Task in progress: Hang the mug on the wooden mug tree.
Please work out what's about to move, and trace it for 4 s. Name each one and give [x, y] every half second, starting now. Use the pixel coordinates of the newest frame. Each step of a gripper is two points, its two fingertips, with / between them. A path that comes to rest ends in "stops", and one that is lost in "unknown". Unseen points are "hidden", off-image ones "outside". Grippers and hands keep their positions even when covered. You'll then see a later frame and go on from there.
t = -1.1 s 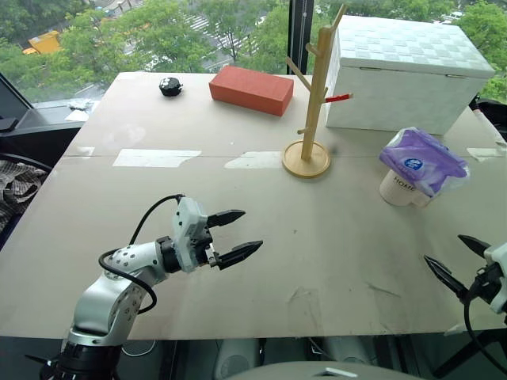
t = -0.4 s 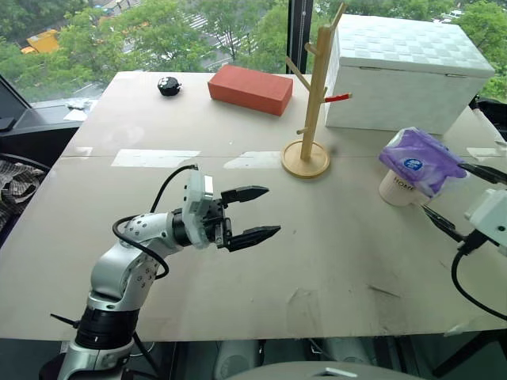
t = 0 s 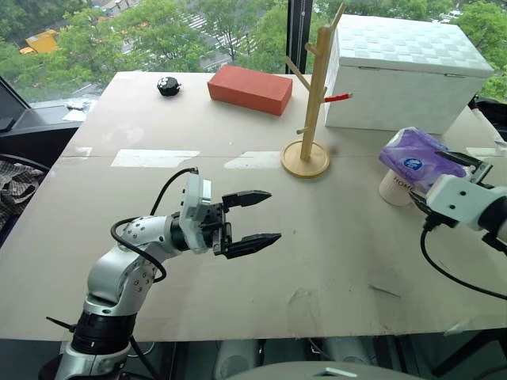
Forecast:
purple tissue pack: [424, 161] [422, 154] [499, 168] [501, 218] hidden [501, 224] [500, 225] hidden hidden
pale pink HOME mug: [410, 180] [410, 180] [408, 179] [405, 177] [407, 179] [406, 181] [398, 177] [365, 142] [327, 119]
left gripper: [272, 195]/[281, 235] [267, 195]/[279, 235] [273, 190]/[285, 232] [278, 189]/[288, 230] [277, 185]/[288, 227] [275, 184]/[288, 226] [265, 181]/[281, 219] [230, 184]/[250, 216] [209, 189]/[231, 221]
right gripper: [409, 192]/[435, 152] [405, 173]/[421, 166] [492, 183]/[504, 174] [462, 221]/[484, 213] [421, 203]/[449, 197] [421, 197]/[436, 190] [418, 184]/[424, 181] [387, 144]/[391, 139] [349, 112]/[352, 108]

